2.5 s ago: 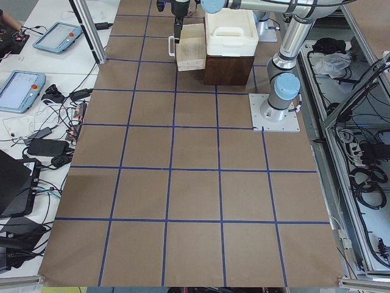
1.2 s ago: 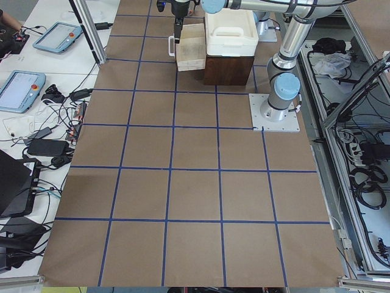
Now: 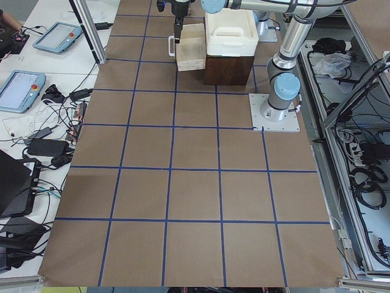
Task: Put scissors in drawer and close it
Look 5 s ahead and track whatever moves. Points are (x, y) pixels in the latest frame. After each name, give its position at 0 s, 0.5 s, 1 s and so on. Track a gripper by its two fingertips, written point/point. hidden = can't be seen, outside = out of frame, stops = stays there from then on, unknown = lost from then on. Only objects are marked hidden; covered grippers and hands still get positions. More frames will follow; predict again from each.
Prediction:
orange-handled scissors: (186, 8) hidden hidden hidden hidden hidden hidden (185, 23) (186, 35) (188, 42) (189, 45)
right gripper: (185, 7)/(187, 7) outside outside outside outside outside outside (183, 21)/(186, 21) (185, 33)/(188, 33) (186, 39)/(190, 39) (187, 42)/(192, 42)

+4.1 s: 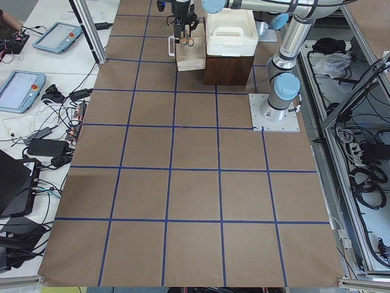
orange-handled scissors: (186, 38) (188, 43) (190, 46) (191, 47) stops
left gripper: (177, 43)/(177, 37) (177, 43)/(177, 37) (177, 44)/(177, 37) (177, 44)/(177, 38) (176, 44)/(177, 38) (176, 44)/(177, 38) (176, 44)/(176, 38) (162, 41)/(163, 35) (151, 43)/(152, 36) (145, 48)/(145, 41) (149, 54)/(149, 46)
right gripper: (185, 36)/(188, 36) (187, 40)/(191, 40) (187, 42)/(193, 42) (188, 44)/(194, 44) (186, 41)/(195, 41) (184, 36)/(194, 36) (182, 32)/(194, 32) outside outside outside outside

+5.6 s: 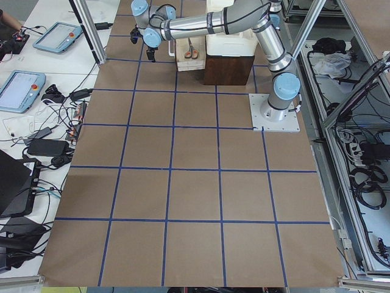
orange-handled scissors: (191, 50) (191, 50) (191, 50) (191, 50) (193, 50) (194, 50) (195, 50) (196, 50) (196, 50) (197, 50) (200, 50)
wooden drawer with white handle: (190, 47) (190, 47) (190, 47) (190, 47) (191, 47) (193, 47) (194, 46) (194, 46) (195, 46) (196, 46) (199, 46)
left gripper: (154, 62)/(154, 54) (159, 63)/(160, 53) (164, 64)/(165, 52) (167, 63)/(168, 51) (168, 62)/(169, 50) (169, 62)/(170, 49) (170, 62)/(171, 49) (171, 62)/(172, 49) (171, 61)/(172, 48) (171, 60)/(172, 48) (175, 60)/(176, 48)

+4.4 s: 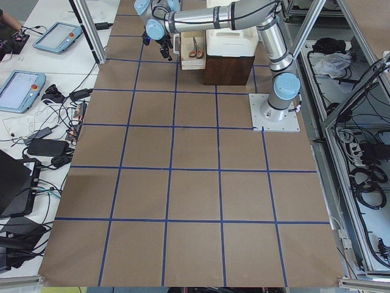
wooden drawer with white handle: (195, 46) (198, 46) (201, 46) (204, 46) (207, 46) (210, 46) (213, 45) (214, 45) (219, 45) stops
left gripper: (171, 60)/(172, 48) (174, 60)/(175, 48) (178, 60)/(178, 48) (181, 60)/(181, 48) (184, 60)/(185, 48) (187, 60)/(187, 48) (190, 61)/(190, 48) (193, 62)/(192, 49) (197, 59)/(196, 47) (193, 58)/(193, 46) (188, 57)/(189, 45)

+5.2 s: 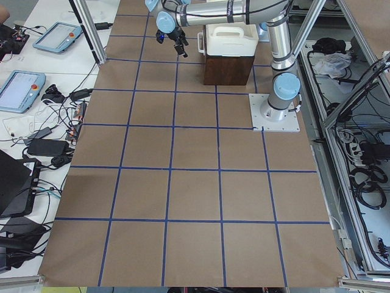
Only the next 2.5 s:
left gripper: (186, 57)/(188, 45) (171, 51)/(172, 41) (169, 43)/(170, 37) (173, 43)/(174, 37) (176, 42)/(177, 36) (177, 42)/(177, 36)

